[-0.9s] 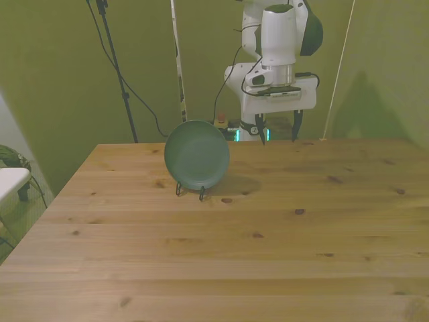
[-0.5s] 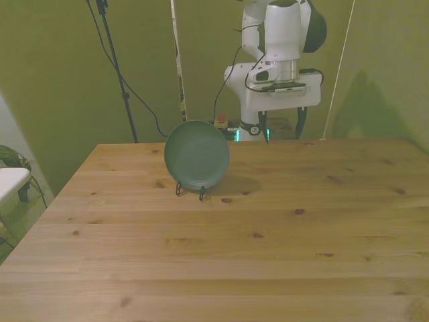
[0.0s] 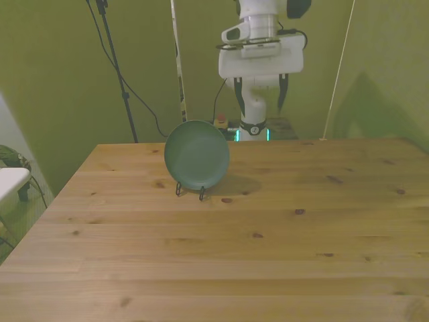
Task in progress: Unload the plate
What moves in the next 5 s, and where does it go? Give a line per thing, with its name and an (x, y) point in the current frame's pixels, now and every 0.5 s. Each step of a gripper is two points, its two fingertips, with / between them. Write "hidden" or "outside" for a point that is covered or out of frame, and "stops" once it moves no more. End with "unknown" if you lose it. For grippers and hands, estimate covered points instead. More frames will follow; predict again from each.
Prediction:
gripper: (243, 112)/(275, 110) (218, 97)/(250, 95) (189, 101)/(220, 94) (201, 111)/(230, 98) (180, 99)/(209, 89) (169, 102)/(197, 91) (172, 102)/(198, 85) (170, 111)/(193, 92) (179, 125)/(201, 105) (189, 134)/(209, 113) (199, 138)/(218, 116)

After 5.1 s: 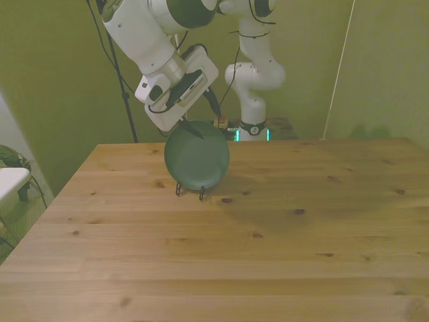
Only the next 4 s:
green plate: (196, 155) (196, 155) (196, 154) (192, 150) (191, 138) (199, 130) (242, 203) (245, 218) (249, 233)
gripper: (200, 138)/(219, 116) (208, 132)/(218, 120) (208, 127)/(212, 123) (207, 124)/(207, 124) (207, 109)/(207, 109) (222, 98)/(222, 98) (275, 172)/(275, 172) (286, 209)/(286, 209) (283, 219)/(283, 219)

